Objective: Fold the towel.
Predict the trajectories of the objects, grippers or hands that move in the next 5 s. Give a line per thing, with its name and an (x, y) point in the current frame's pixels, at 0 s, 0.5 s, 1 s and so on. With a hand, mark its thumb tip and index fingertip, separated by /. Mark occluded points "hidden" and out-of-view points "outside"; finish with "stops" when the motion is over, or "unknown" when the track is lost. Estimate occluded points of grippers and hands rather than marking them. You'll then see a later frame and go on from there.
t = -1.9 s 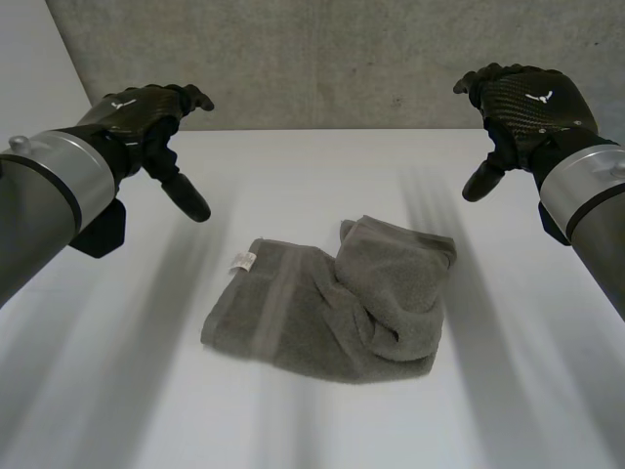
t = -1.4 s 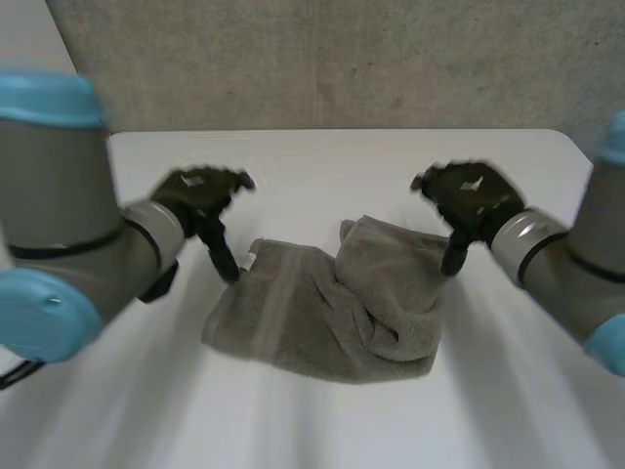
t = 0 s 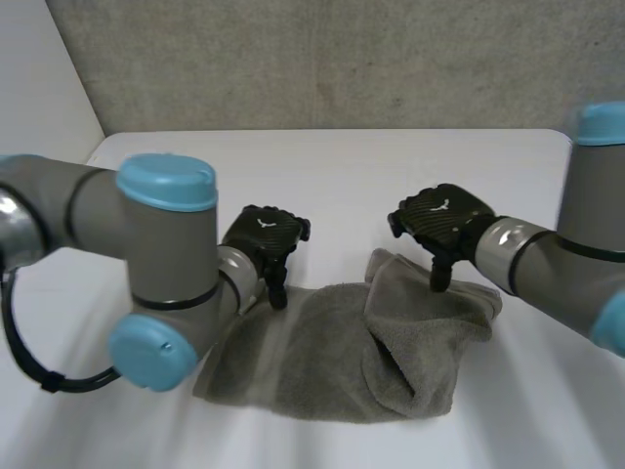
gray towel: (350, 347) (340, 280) (329, 251) (319, 269) (318, 271) (318, 279) (320, 290) (321, 302) (323, 199) (325, 67) (318, 101)
left hand: (279, 305)/(305, 237) (285, 194)/(300, 148) (268, 179)/(279, 148) (228, 262)/(240, 233) (205, 279)/(215, 248) (189, 304)/(204, 260) (178, 336)/(202, 269) (167, 367)/(201, 279) (156, 233)/(183, 170) (146, 57)/(161, 32) (152, 110)/(167, 86)
right hand: (437, 288)/(396, 234) (418, 194)/(395, 156) (403, 204)/(387, 170) (401, 297)/(381, 259) (410, 284)/(394, 249) (421, 290)/(406, 259) (435, 309)/(417, 281) (449, 327)/(428, 303) (488, 203)/(472, 185) (534, 43)/(525, 31) (514, 105)/(502, 87)

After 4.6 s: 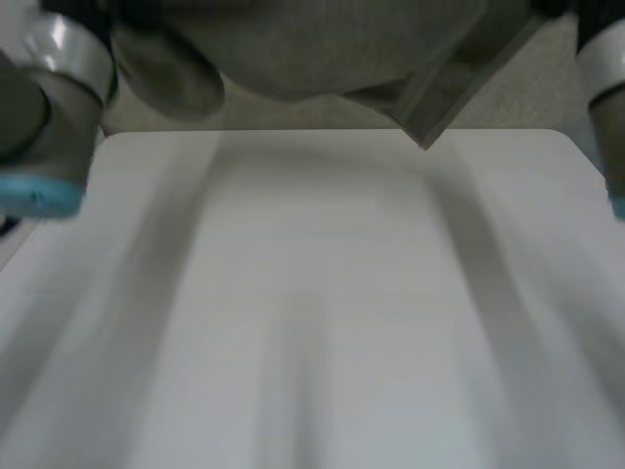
gray towel: (325, 41) (316, 115) (307, 190) (300, 219) (303, 203) (317, 173) (302, 117) (293, 245) stops
left hand: (144, 21)/(156, 5) (154, 132)/(170, 106) (165, 243)/(184, 207) (135, 261)/(157, 205) (81, 172)/(100, 103) (126, 160)/(136, 125) (125, 159)/(139, 117) (147, 309)/(175, 267) (139, 322)/(157, 289) (140, 333)/(159, 299) (141, 343)/(161, 309)
right hand: (543, 11)/(535, 0) (507, 128)/(494, 109) (471, 245)/(453, 219) (490, 241)/(469, 211) (559, 99)/(539, 73) (516, 103)/(496, 77) (499, 142)/(482, 113) (468, 312)/(449, 289) stops

